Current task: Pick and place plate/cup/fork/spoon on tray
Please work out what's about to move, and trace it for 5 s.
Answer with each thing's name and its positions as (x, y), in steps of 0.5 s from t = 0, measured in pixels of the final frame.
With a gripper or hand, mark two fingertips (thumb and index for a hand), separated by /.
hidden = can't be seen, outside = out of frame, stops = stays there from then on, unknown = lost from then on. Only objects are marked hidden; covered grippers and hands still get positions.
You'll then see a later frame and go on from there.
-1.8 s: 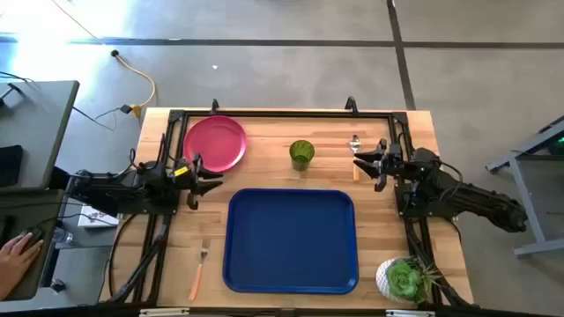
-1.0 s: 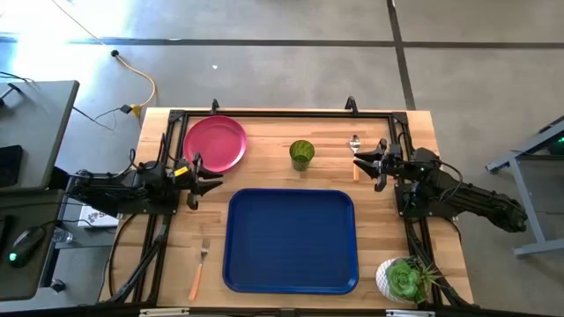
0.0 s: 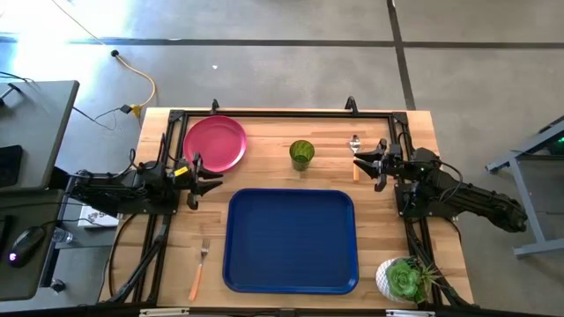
robot's left gripper: (223, 176)/(223, 182) (223, 176)/(223, 182) (223, 176)/(223, 182) (223, 176)/(223, 182) (223, 176)/(223, 182) (219, 167)/(218, 171) (207, 152)/(206, 157) (206, 137)/(207, 147) (222, 121)/(228, 132) (222, 128)/(229, 136) (229, 143)/(236, 150)
robot's right gripper: (354, 160)/(354, 155) (354, 160)/(354, 155) (354, 160)/(354, 155) (354, 160)/(354, 155) (354, 160)/(354, 156) (354, 159)/(354, 156) (357, 156)/(356, 153) (363, 151)/(362, 148) (377, 143)/(375, 139) (377, 143)/(375, 139) (368, 146)/(365, 143)

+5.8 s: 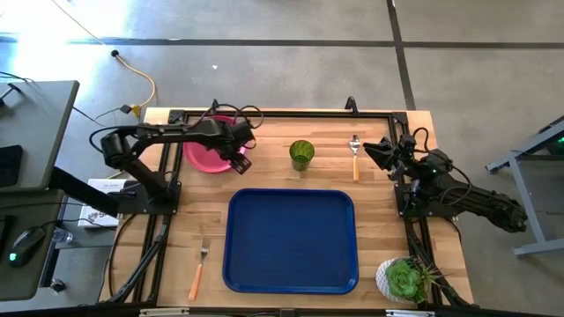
pink plate: (214, 144) (214, 143) (213, 142) (216, 142) (220, 142) (228, 143) (244, 147) (262, 157) (280, 167) (286, 188) (291, 208)
robot's left gripper: (231, 155)/(238, 162) (232, 159)/(238, 165) (235, 161)/(237, 162) (235, 163)/(235, 163) (236, 164)/(236, 164) (236, 163)/(236, 163) (237, 176)/(237, 176) (245, 187)/(245, 187) (255, 199)/(255, 199) (266, 220)/(266, 220) (266, 228)/(266, 228)
robot's right gripper: (365, 148)/(363, 144) (364, 148)/(363, 145) (364, 148)/(362, 145) (364, 148)/(363, 144) (365, 144)/(363, 141) (368, 136)/(367, 134) (370, 132)/(369, 130) (370, 132)/(369, 130) (370, 132)/(369, 131) (369, 133)/(368, 131) (365, 135)/(365, 134)

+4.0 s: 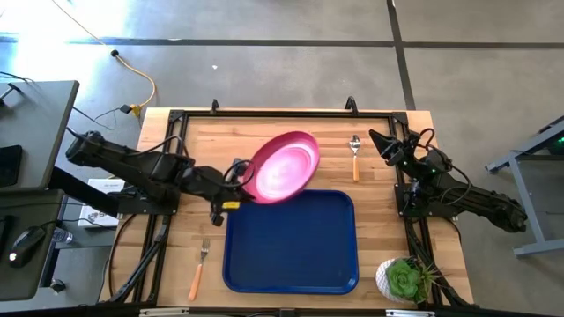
pink plate: (280, 167) (286, 188) (291, 208) (293, 221) (292, 230) (292, 236) stops
robot's left gripper: (255, 199)/(255, 199) (266, 220)/(266, 220) (266, 228)/(266, 228) (257, 243)/(257, 243) (259, 248)/(259, 248) (259, 247)/(259, 247) (258, 247)/(257, 248) (259, 248)/(256, 249) (254, 241)/(251, 243) (242, 231)/(239, 233) (228, 217)/(226, 220)
robot's right gripper: (370, 132)/(369, 131) (369, 133)/(368, 131) (365, 135)/(365, 134) (365, 136)/(364, 135) (364, 138)/(363, 137) (363, 138)/(363, 137) (363, 138)/(363, 137) (363, 138)/(363, 137) (363, 139)/(363, 138) (362, 142)/(361, 140) (367, 136)/(367, 134)

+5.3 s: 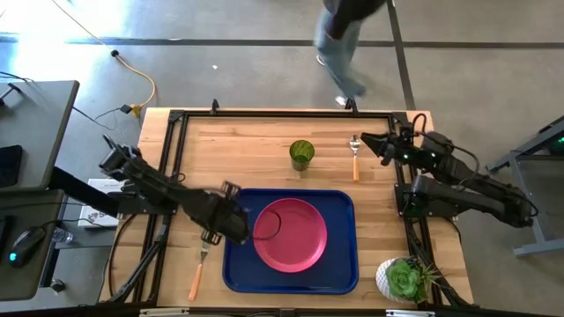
robot's left gripper: (229, 207)/(228, 211) (223, 180)/(223, 183) (217, 158)/(218, 162) (212, 142)/(213, 145) (208, 136)/(210, 139) (205, 132)/(207, 135) stops
robot's right gripper: (360, 137)/(361, 135) (345, 131)/(348, 129) (332, 121)/(337, 120) (319, 127)/(324, 127) (312, 136)/(317, 135) (303, 123)/(307, 121) (311, 104)/(315, 100) (317, 116)/(322, 112) (308, 138)/(314, 132) (307, 149)/(312, 144) (308, 150)/(313, 146)

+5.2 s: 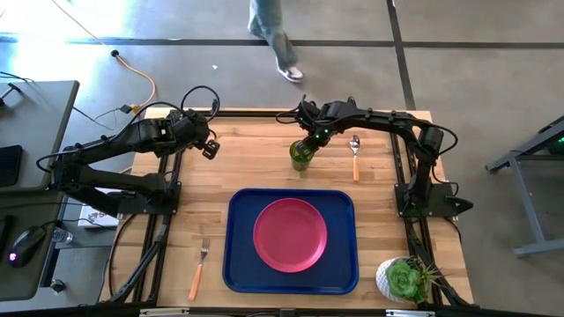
green cup: (301, 155) (302, 154) (302, 149) (321, 164) (340, 179) (342, 192) (344, 205) (339, 206) stops
hand on the right: outside outside (364, 16)/(360, 30) (364, 19)/(360, 35) (365, 23)/(360, 41) (391, 33)/(385, 52) (416, 44)/(410, 64) outside outside outside outside
robot's right gripper: (310, 149)/(312, 147) (310, 147)/(311, 147) (312, 144)/(312, 144) (331, 151)/(331, 151) (349, 171)/(349, 170) (354, 186)/(354, 186) (354, 203)/(354, 203) (349, 198)/(349, 198) (345, 200)/(345, 200) stops

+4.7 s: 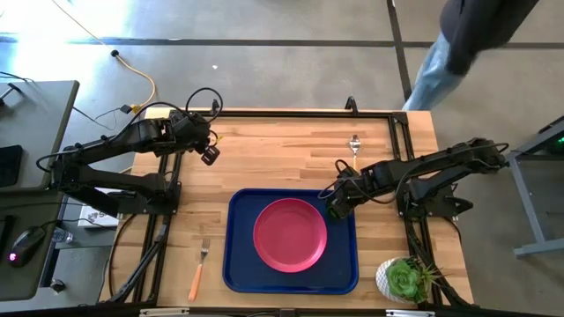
robot's left gripper: (206, 136)/(209, 138) (206, 135)/(209, 138) (206, 135)/(209, 138) (204, 134)/(207, 136) (201, 131)/(204, 134) (202, 139)/(205, 141) (195, 162)/(198, 163) (193, 184)/(195, 185) (178, 191)/(182, 193) (177, 200)/(184, 203) (181, 221)/(189, 224)
robot's right gripper: (345, 200)/(347, 199) (344, 201)/(348, 198) (345, 191)/(350, 189) (346, 173)/(351, 171) (344, 167)/(349, 166) (344, 167)/(349, 165) (344, 169)/(349, 167) (344, 172)/(349, 171) (344, 173)/(349, 171) (344, 170)/(349, 167) (343, 165)/(348, 162)

